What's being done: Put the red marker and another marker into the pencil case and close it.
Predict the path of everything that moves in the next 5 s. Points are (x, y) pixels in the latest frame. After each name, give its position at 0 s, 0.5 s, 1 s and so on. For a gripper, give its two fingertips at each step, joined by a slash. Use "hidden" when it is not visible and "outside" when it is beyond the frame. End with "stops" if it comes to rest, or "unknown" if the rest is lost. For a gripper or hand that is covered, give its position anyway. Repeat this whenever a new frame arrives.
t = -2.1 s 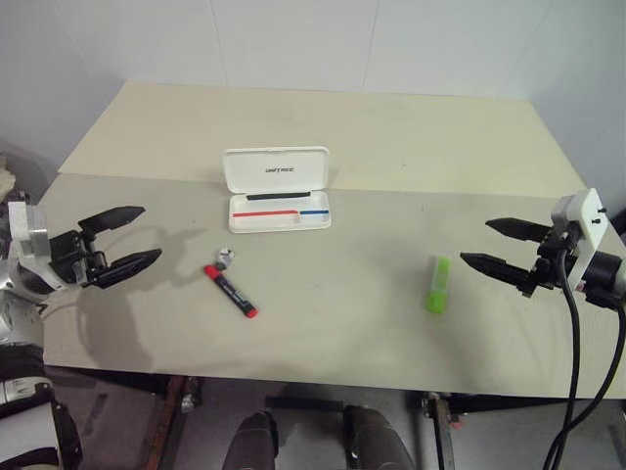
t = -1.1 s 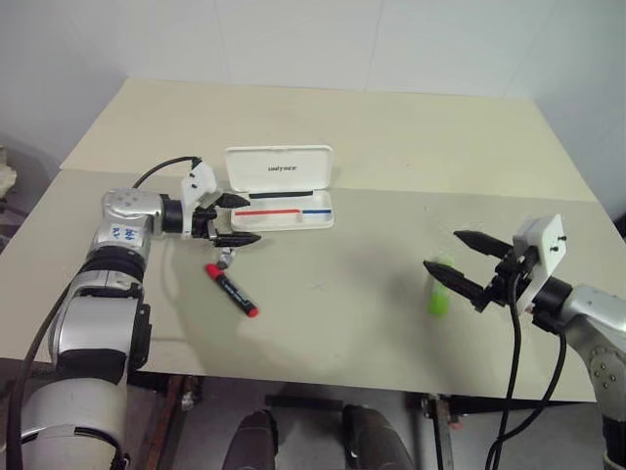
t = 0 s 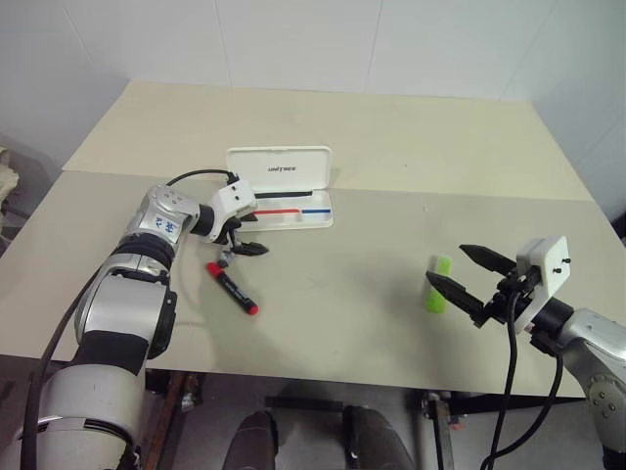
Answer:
white pencil case: (279, 190) (281, 184) (271, 183) (277, 187) (302, 200) (328, 212) (349, 238) (350, 252) stops
left gripper: (258, 219)/(269, 251) (255, 211)/(269, 240) (257, 216)/(262, 226) (268, 224)/(272, 232) (284, 236)/(286, 245) (299, 249)/(300, 258) (314, 273)/(315, 282) (319, 282)/(317, 297) (331, 272)/(323, 316) (325, 241)/(328, 292) (285, 233)/(308, 274)
right gripper: (459, 247)/(425, 272) (460, 240)/(426, 266) (461, 239)/(426, 266) (464, 244)/(434, 276) (468, 251)/(444, 289) (472, 258)/(454, 302) (475, 244)/(451, 285) (476, 242)/(450, 282) (472, 237)/(446, 278) (471, 240)/(447, 280) (461, 238)/(443, 278)

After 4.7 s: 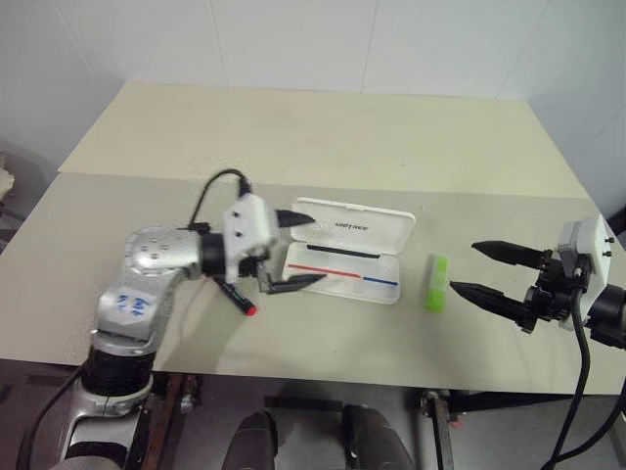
red and black marker: (231, 291) (233, 290) (235, 289) (235, 291) (229, 294) (201, 260) (211, 205) (299, 216) (327, 242) (339, 248) (348, 254)
small grey and white eraser: hidden hidden (228, 257) (230, 256) (237, 254) (243, 253) (247, 255) (247, 255) (247, 255) hidden hidden
left gripper: (316, 220)/(328, 275) (265, 241)/(294, 274) (214, 262)/(261, 272) (203, 270)/(243, 273) (211, 274)/(236, 274) (194, 241)/(211, 241) (220, 188)/(231, 197) (323, 205)/(324, 220) (349, 234)/(349, 249) (362, 241)/(361, 257) (369, 247)/(369, 263)
right gripper: (471, 245)/(449, 283) (455, 234)/(439, 275) (439, 223)/(429, 268) (436, 221)/(428, 266) (436, 221)/(428, 265) (435, 219)/(426, 263) (436, 220)/(423, 263) (447, 226)/(429, 268) (459, 230)/(437, 270) (461, 233)/(439, 273) (465, 235)/(442, 275)

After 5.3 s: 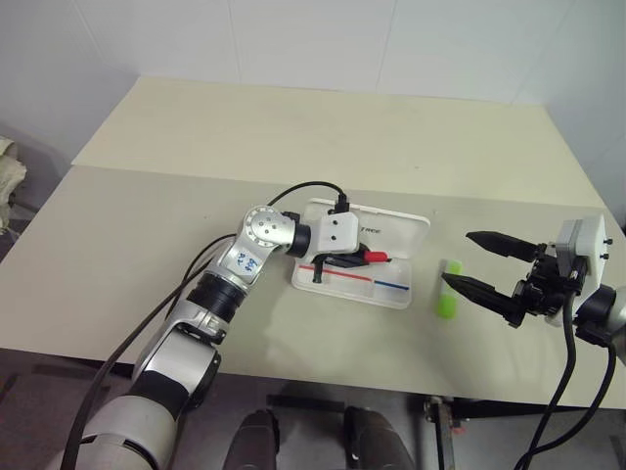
red and black marker: (348, 255) (348, 263) (348, 263) (348, 263) (345, 263) (338, 262) stops
green highlighter: (447, 289) (447, 289) (447, 289) (447, 289) (445, 288) (440, 284) (446, 248) (459, 193) (392, 173) (328, 270) (317, 276)
left gripper: (370, 248)/(370, 263) (374, 235)/(371, 281) (336, 238)/(329, 290) (285, 242)/(274, 300) (249, 240)/(239, 299) (229, 238)/(221, 296) (225, 236)/(218, 294) (219, 232)/(213, 290) (204, 233)/(201, 290) (195, 246)/(191, 303) (198, 250)/(193, 309)
right gripper: (465, 234)/(441, 275) (467, 236)/(441, 275) (468, 249)/(438, 277) (471, 266)/(433, 280) (468, 274)/(428, 280) (458, 277)/(419, 281) (456, 243)/(432, 250) (466, 187)/(442, 198) (397, 166)/(380, 187) (328, 258)/(322, 281) (315, 266)/(310, 286)

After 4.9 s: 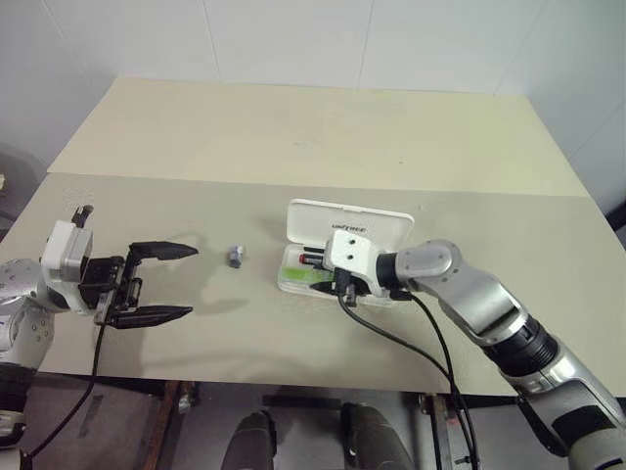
green highlighter: (317, 276) (320, 275) (322, 281) (323, 284) stops
small grey and white eraser: (237, 257) (237, 257) (237, 257) (237, 257) (237, 257) (236, 256) (236, 256) (232, 256) (251, 217) (270, 178) (340, 214)
left gripper: (199, 251)/(194, 309) (197, 248)/(191, 306) (202, 248)/(196, 308) (209, 254)/(210, 314) (199, 240)/(231, 276) (191, 233)/(231, 247) (208, 242)/(244, 250) (222, 250)/(247, 253) (248, 211)/(264, 218) (273, 172)/(280, 184) (349, 208)/(348, 222)
right gripper: (315, 266)/(309, 286) (317, 264)/(312, 284) (315, 261)/(311, 299) (336, 255)/(332, 306) (400, 228)/(393, 283) (420, 232)/(409, 284) (419, 230)/(405, 282) (418, 227)/(401, 278) (427, 228)/(409, 277) (436, 228)/(417, 276) (446, 235)/(424, 282)

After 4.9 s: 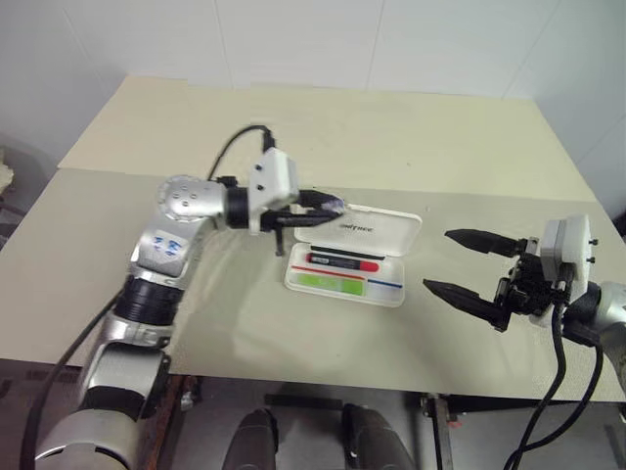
small grey and white eraser: (334, 207) (374, 254) (383, 271) (383, 281) (385, 290) stops
left gripper: (342, 201)/(341, 214) (381, 247)/(382, 262) (390, 264)/(392, 279) (391, 269)/(391, 289) (390, 264)/(389, 298) (370, 216)/(376, 262) (308, 161)/(324, 207) (237, 154)/(241, 162) (256, 174)/(257, 178) (283, 185)/(284, 189) (312, 208)/(312, 211)
right gripper: (444, 233)/(423, 281) (458, 242)/(432, 289) (461, 242)/(433, 288) (460, 241)/(431, 287) (460, 240)/(429, 285) (458, 236)/(428, 281) (453, 230)/(425, 275) (443, 231)/(420, 276) (446, 232)/(422, 277) (459, 230)/(432, 275) (468, 227)/(440, 271)

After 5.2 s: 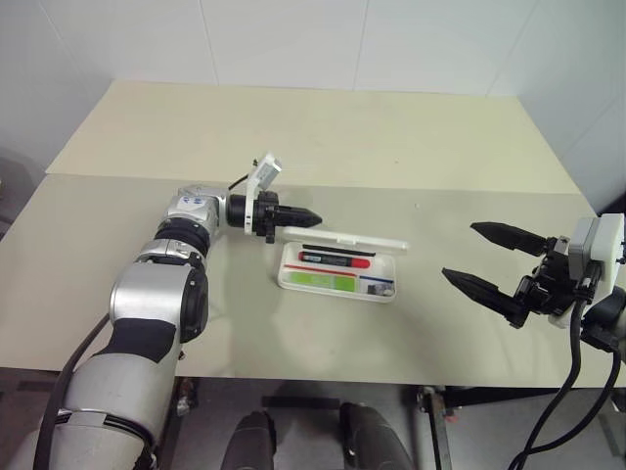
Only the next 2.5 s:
left gripper: (322, 218)/(322, 221) (325, 242)/(325, 246) (329, 258)/(328, 261) (323, 215)/(324, 222) (282, 215)/(287, 241) (254, 221)/(255, 266)
right gripper: (469, 225)/(441, 269) (468, 226)/(440, 269) (466, 227)/(437, 269) (467, 217)/(438, 259) (451, 206)/(427, 248) (444, 195)/(423, 237)

